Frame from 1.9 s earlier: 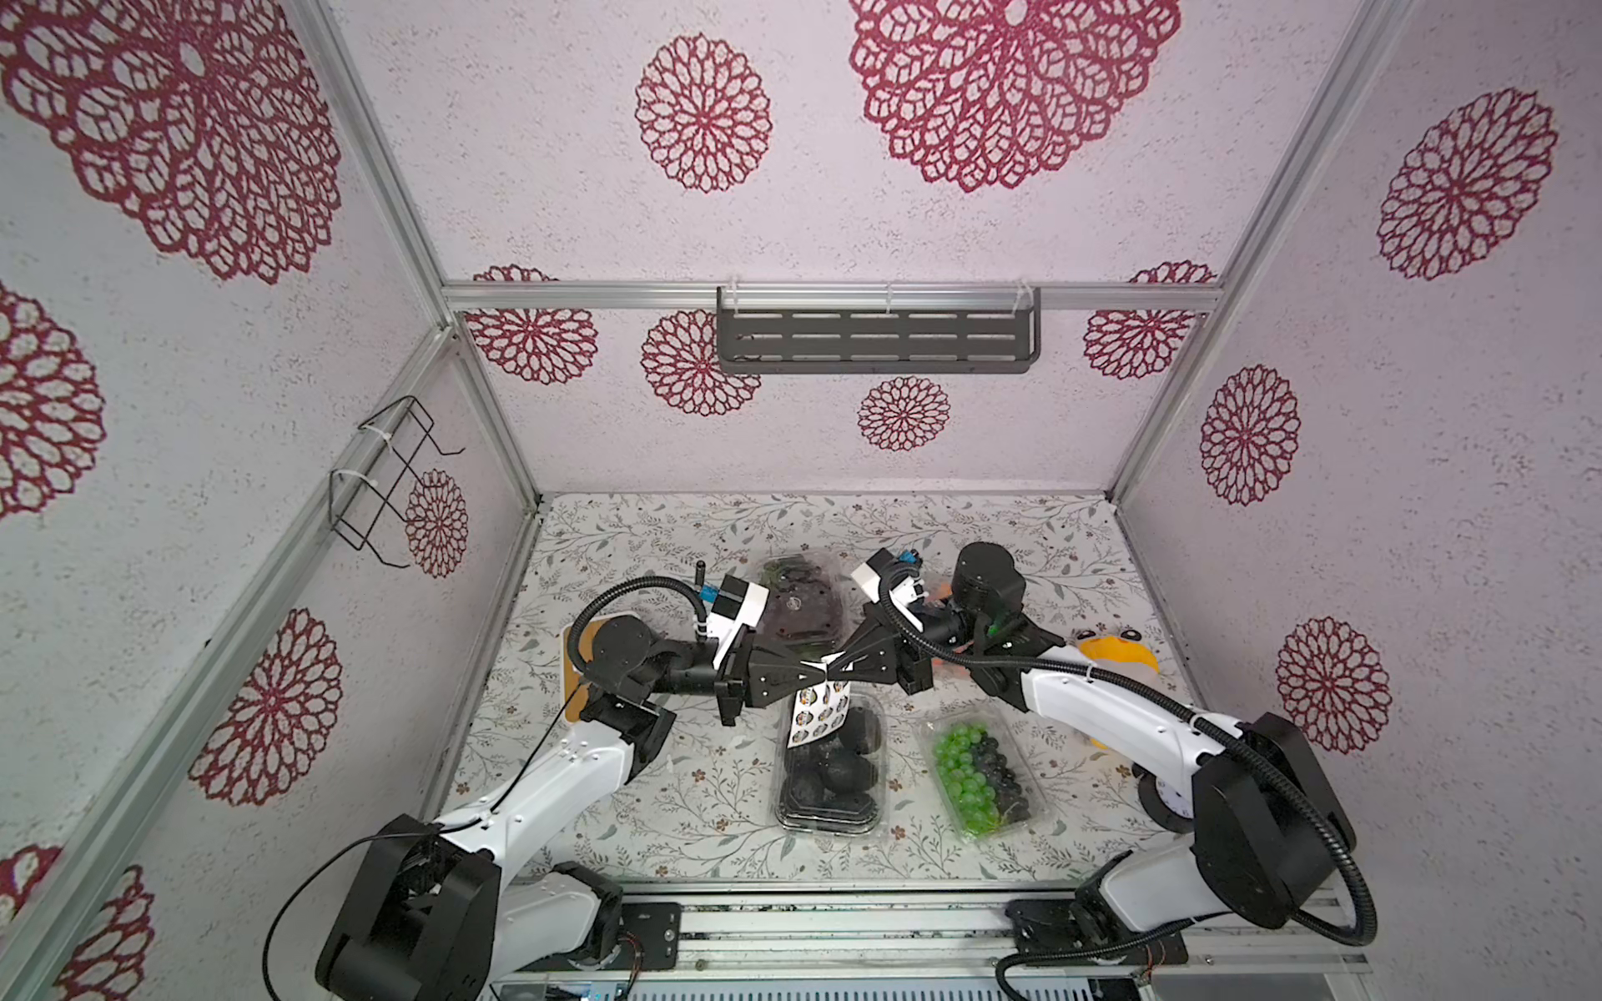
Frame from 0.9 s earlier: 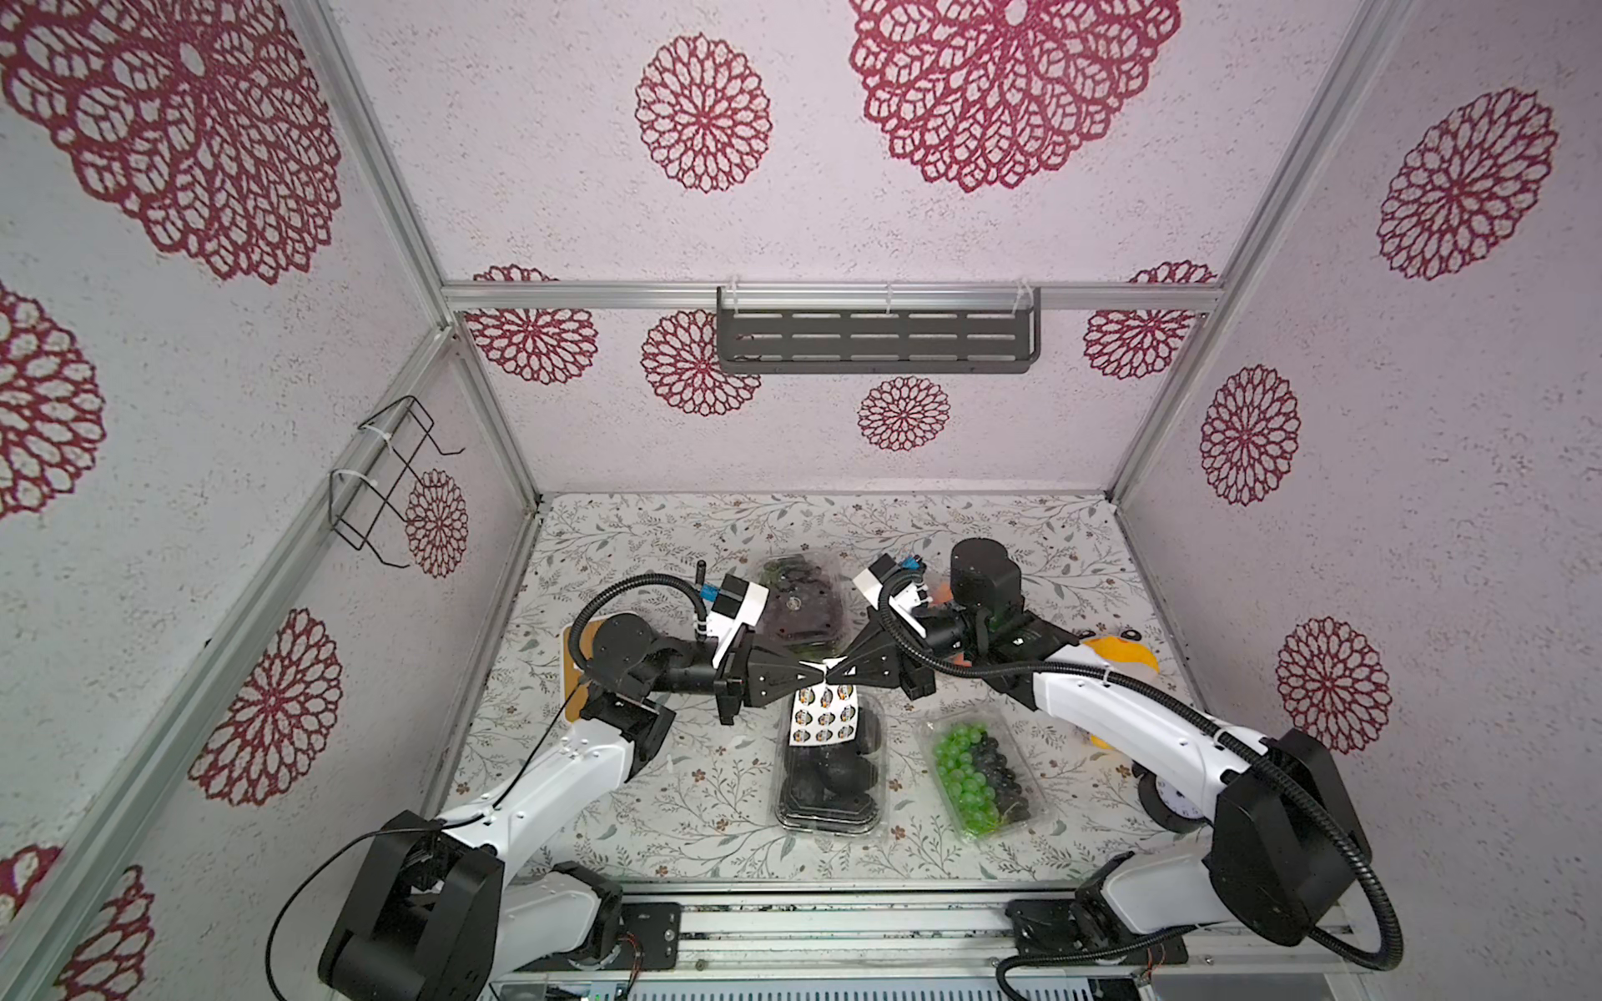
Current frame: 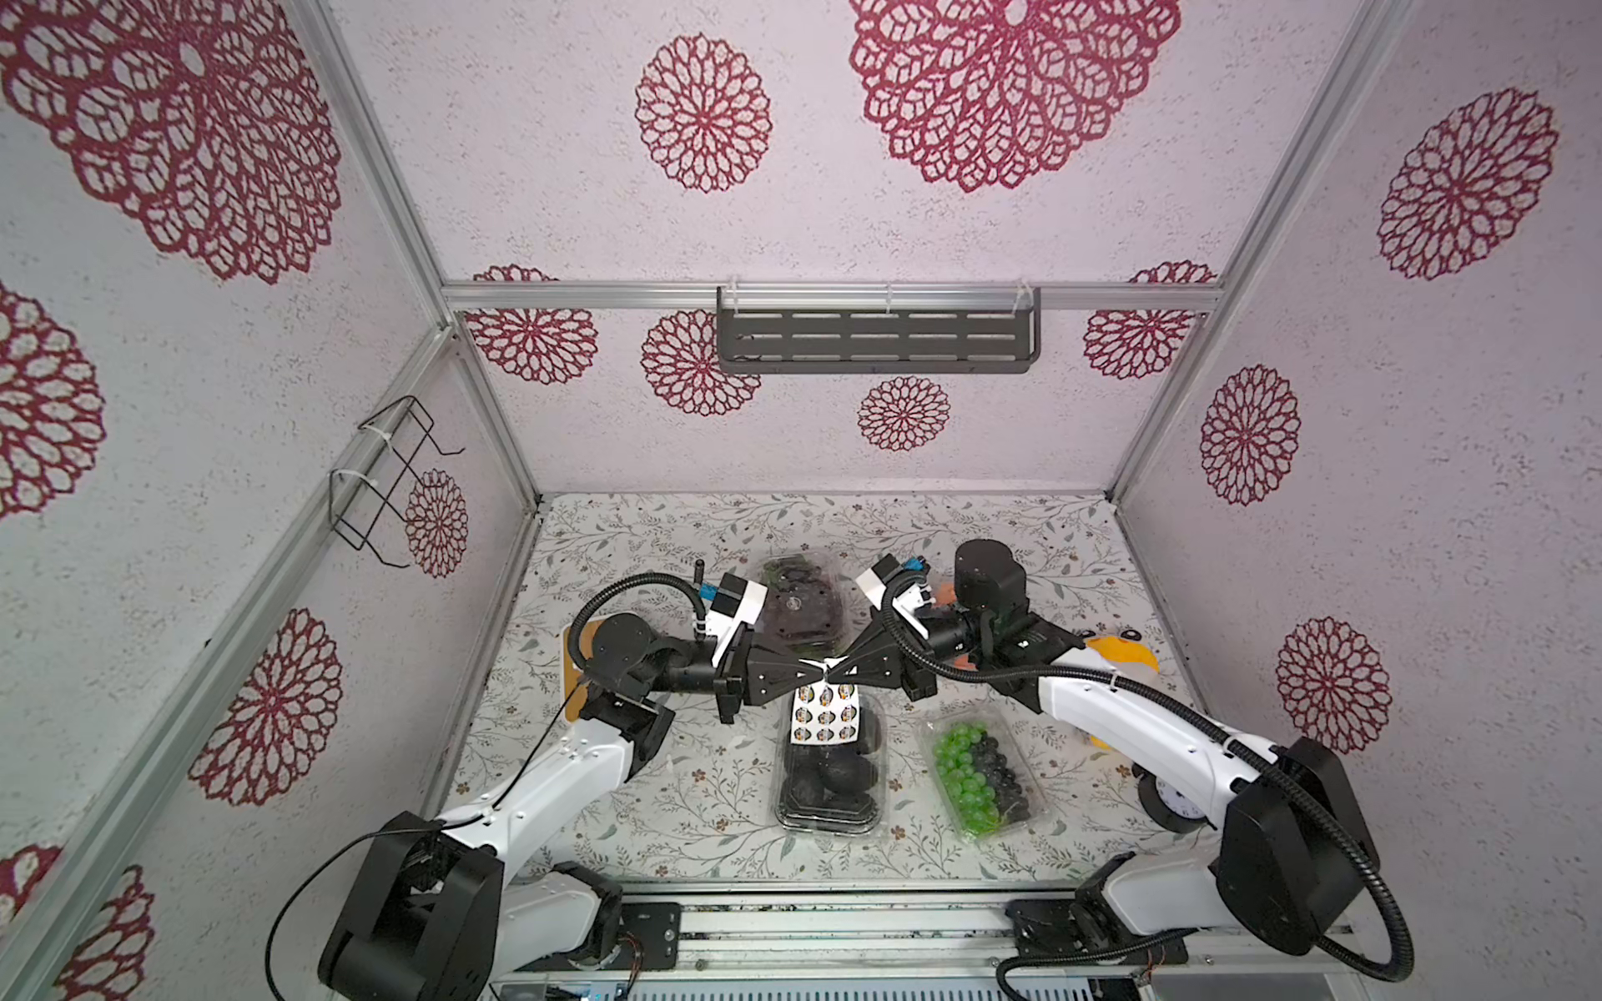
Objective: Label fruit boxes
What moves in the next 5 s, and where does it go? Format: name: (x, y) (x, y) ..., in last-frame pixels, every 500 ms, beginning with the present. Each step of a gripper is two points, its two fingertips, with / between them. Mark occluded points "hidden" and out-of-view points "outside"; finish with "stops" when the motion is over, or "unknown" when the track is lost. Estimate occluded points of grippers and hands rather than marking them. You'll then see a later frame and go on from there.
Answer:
white sticker sheet: (826, 703) (822, 701) (815, 679) (808, 660) (806, 666) (806, 666) (804, 670) (799, 673) (797, 669) stops
small round fruit label: (831, 668) (831, 668) (831, 642) (827, 624) (821, 628) (820, 628) (815, 628) (807, 630) (804, 629) (816, 628) (823, 626)
robot's left gripper: (820, 670)/(820, 671) (815, 665)/(815, 666) (813, 654)/(813, 655) (797, 630)/(797, 631) stops
robot's right gripper: (827, 679)/(826, 678) (827, 682)/(826, 680) (831, 646)/(827, 625) (832, 619)/(835, 612) (810, 624)/(810, 623) (820, 623)/(823, 611) (814, 640)/(815, 622) (807, 646)/(808, 627) (807, 641)/(808, 636) (817, 637)/(817, 636) (826, 630)/(826, 629)

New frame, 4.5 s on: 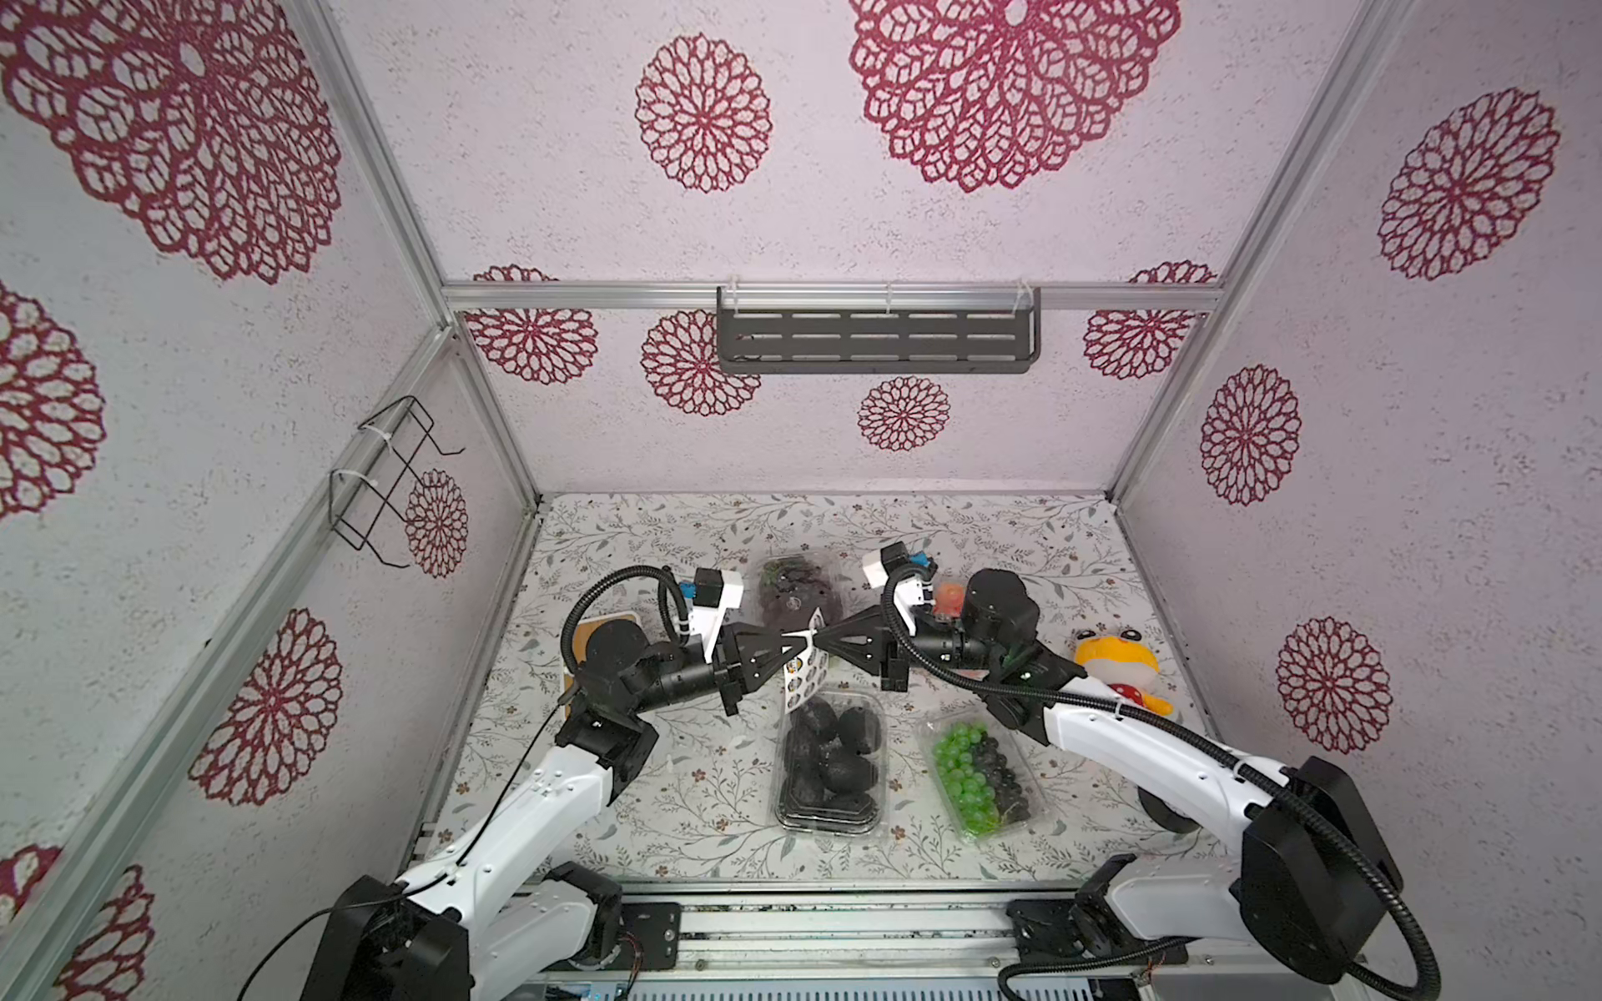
white sticker sheet: (804, 666) (804, 659) (772, 672) (749, 705) (736, 741) (739, 742) (744, 744) (746, 748) (735, 746) stops
small round fruit label: (816, 628) (823, 626) (841, 629) hidden hidden hidden hidden hidden (834, 746) stops
robot's left gripper: (803, 640)/(803, 640) (799, 637)/(800, 638) (771, 622)/(772, 623) (734, 686)/(735, 686) (739, 711)/(740, 711) (746, 712)/(747, 712) (743, 712)/(744, 712) (733, 718)/(734, 718) (692, 710)/(718, 702) (702, 733)/(761, 714) (701, 753)/(757, 734)
robot's right gripper: (814, 638)/(814, 637) (826, 630)/(826, 629) (840, 621)/(841, 620) (847, 683)/(848, 683) (853, 732)/(854, 731) (835, 749)/(836, 748) (821, 755)/(835, 750) (799, 757)/(814, 753) (808, 634)/(821, 631) (859, 583)/(871, 579) (897, 582)/(909, 577)

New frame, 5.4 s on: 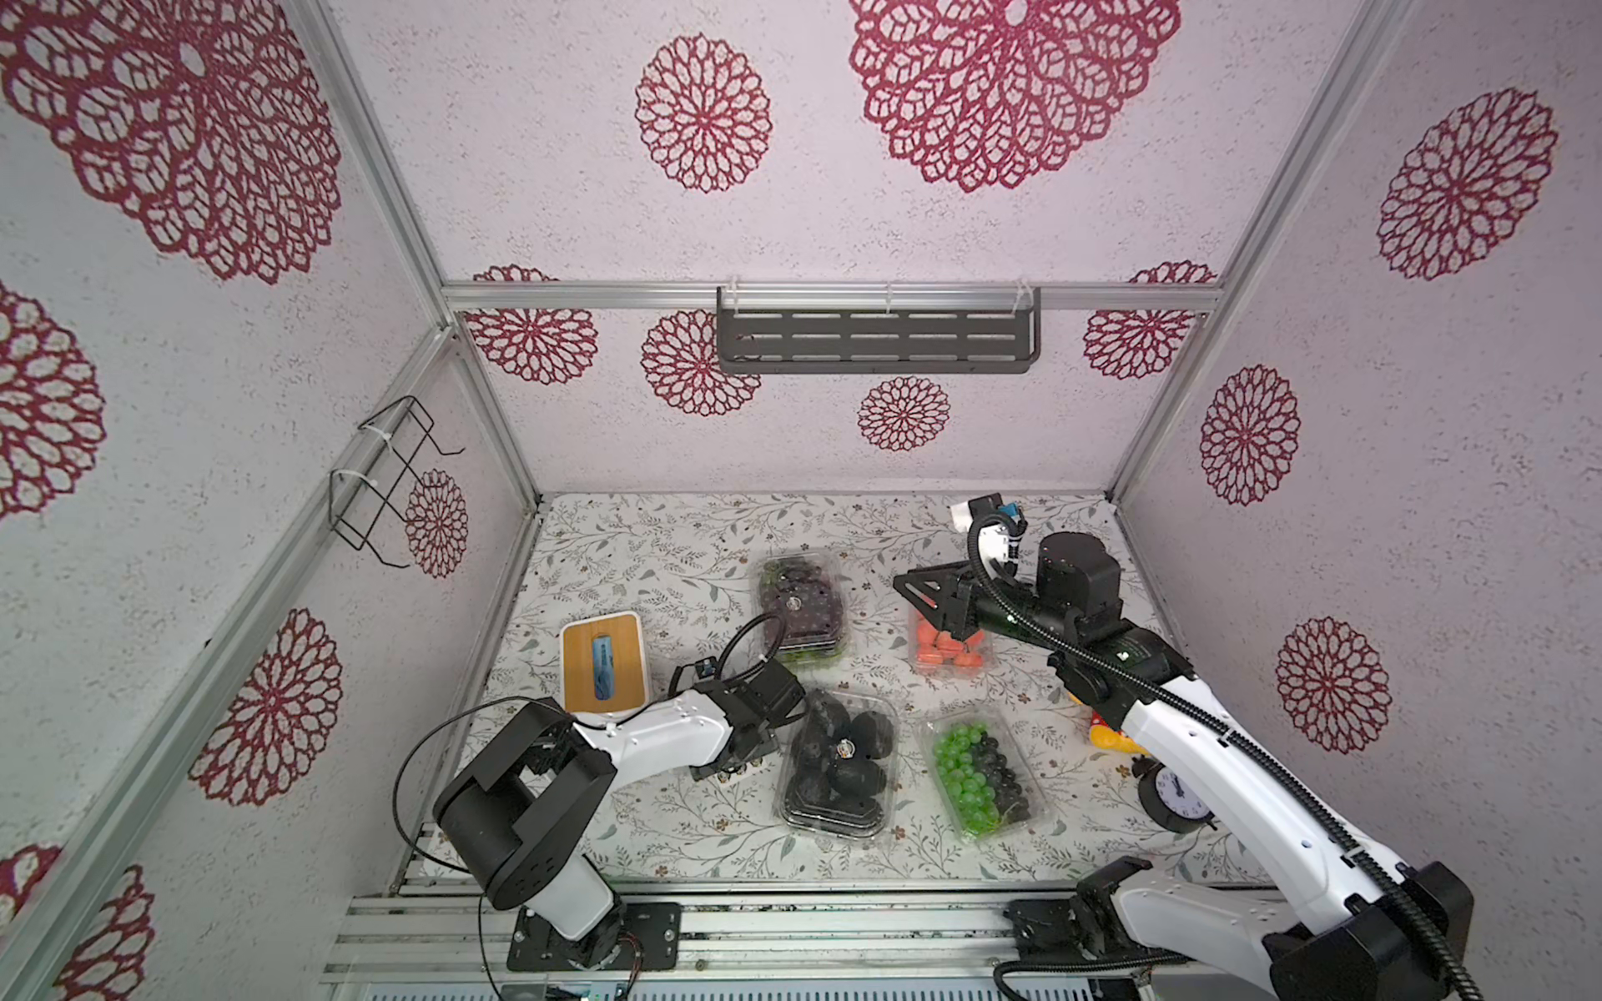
white sticker sheet: (728, 756) (728, 756) (728, 756) hidden hidden (838, 653) (840, 652) (843, 658) (846, 669) stops
robot's left gripper: (702, 760)/(753, 740) (710, 752)/(737, 743) (710, 753)/(720, 749) (734, 703)/(738, 703) (807, 655)/(811, 657) (834, 656)/(838, 659) (834, 654)/(839, 658) (804, 627)/(844, 660) (850, 614)/(862, 646) (858, 630)/(862, 644) (861, 638)/(861, 640)
robot's right gripper: (896, 581)/(908, 575) (894, 585)/(906, 579) (894, 583)/(905, 578) (879, 584)/(889, 577) (875, 603)/(882, 581) (854, 613)/(852, 599) (853, 609)/(853, 608) (862, 614)/(862, 613) (875, 637)/(875, 636) stops

